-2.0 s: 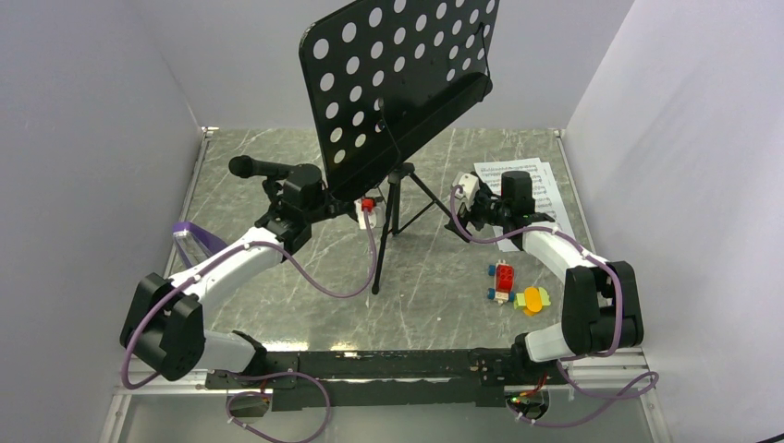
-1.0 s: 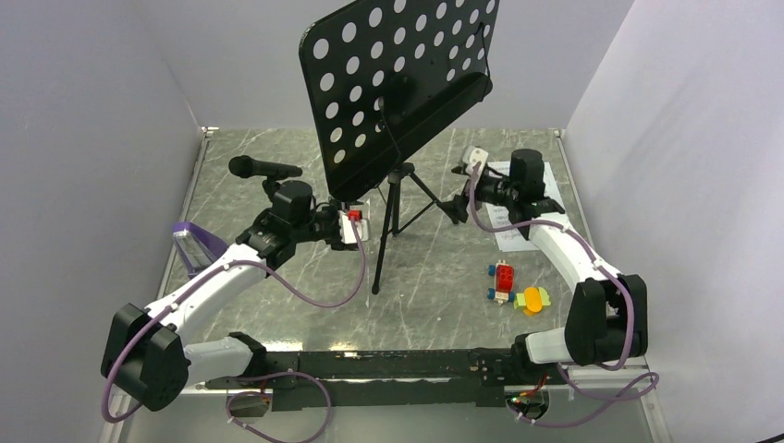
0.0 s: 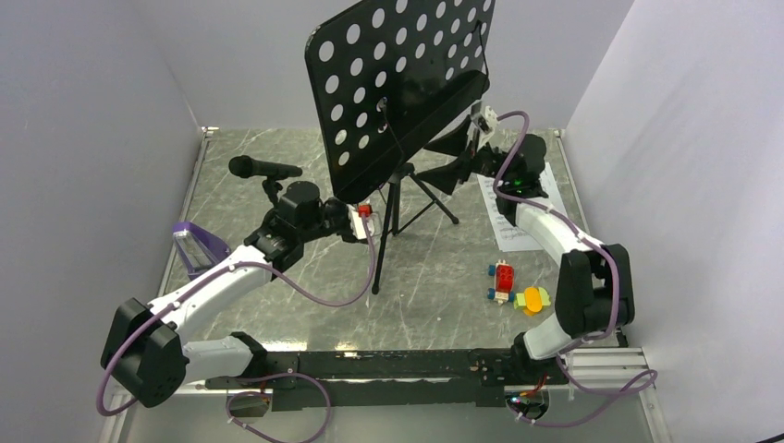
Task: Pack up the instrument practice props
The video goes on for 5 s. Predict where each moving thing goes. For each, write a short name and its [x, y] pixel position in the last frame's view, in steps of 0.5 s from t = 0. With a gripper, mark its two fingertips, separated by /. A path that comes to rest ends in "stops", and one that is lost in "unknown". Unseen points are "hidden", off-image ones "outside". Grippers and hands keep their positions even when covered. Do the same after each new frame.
black perforated music stand: [397, 114] [397, 114] [397, 114] [397, 114] [397, 114] [397, 114] [396, 114] [388, 112] [391, 111] [387, 110] [382, 107]
robot's left gripper: [368, 187]/[375, 218] [375, 173]/[378, 203] [384, 169]/[384, 198] [383, 168]/[385, 197] [381, 167]/[382, 194] [364, 190]/[371, 218] [359, 209]/[368, 236] [372, 212]/[379, 240] [382, 216]/[388, 237] [387, 222]/[390, 235] [380, 221]/[384, 233]
robot's right gripper: [417, 173]/[423, 146] [423, 190]/[433, 162] [424, 193]/[434, 166] [426, 194]/[436, 167] [426, 194]/[436, 169] [426, 193]/[437, 167] [420, 175]/[426, 151] [394, 165]/[395, 141] [395, 171]/[398, 149] [383, 157]/[386, 148] [379, 149]/[381, 146]

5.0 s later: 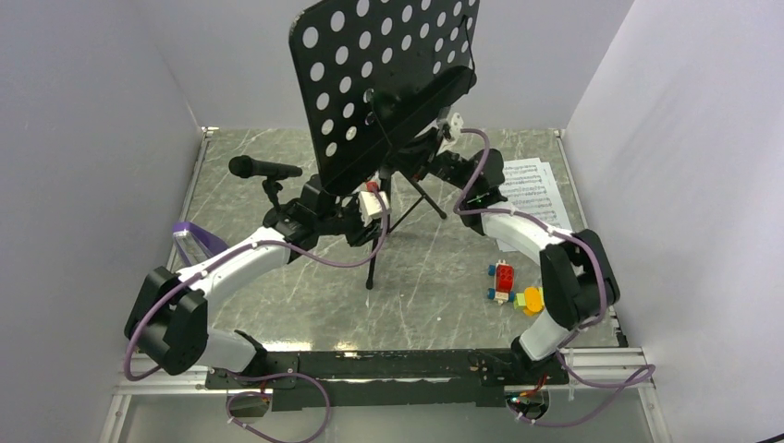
black perforated music stand: [383, 108] [373, 102] [384, 93] [405, 102] [405, 145] [401, 195] [396, 226] [390, 225] [387, 221] [389, 222] [383, 221]
robot's left gripper: [381, 221]/[385, 233] [375, 221]/[378, 231] [381, 204]/[383, 212] [402, 224]/[403, 229] [409, 244]/[410, 246] [385, 260]/[387, 262] [383, 247]/[383, 247] [371, 248]/[380, 257] [361, 246]/[372, 259] [334, 229]/[348, 244] [318, 221]/[333, 235]
robot's right gripper: [380, 149]/[381, 146] [379, 153]/[382, 149] [387, 136]/[391, 131] [400, 144]/[404, 141] [389, 167]/[394, 165] [388, 202]/[393, 202] [390, 222]/[392, 222] [379, 208]/[398, 206] [409, 239]/[429, 217] [403, 276]/[423, 259] [391, 273]/[407, 270]

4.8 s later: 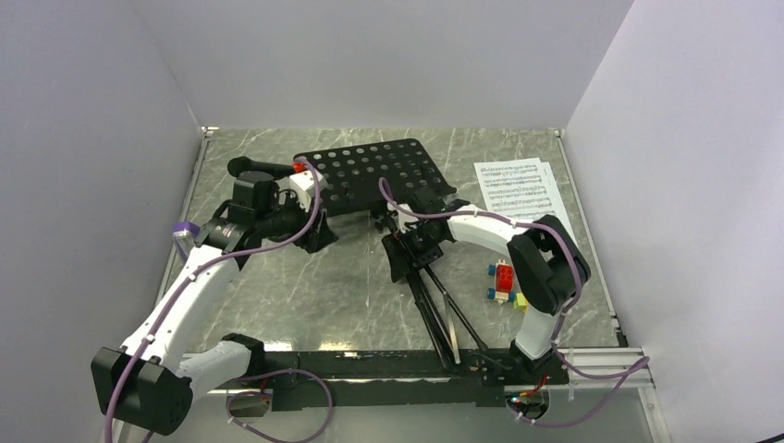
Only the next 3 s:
black perforated music stand: [390, 223] [371, 219] [376, 215] [382, 212] stops
robot's left gripper: [322, 222]/[337, 237] [316, 226]/[331, 240] [318, 230]/[333, 243] [319, 228]/[336, 241] [313, 208]/[335, 229] [298, 194]/[323, 207] [281, 206]/[307, 212]
robot's right gripper: [393, 281]/[417, 269] [370, 268]/[385, 269] [370, 264]/[386, 267] [364, 247]/[394, 253] [423, 192]/[454, 191] [470, 172]/[511, 163] [488, 189]/[530, 182]

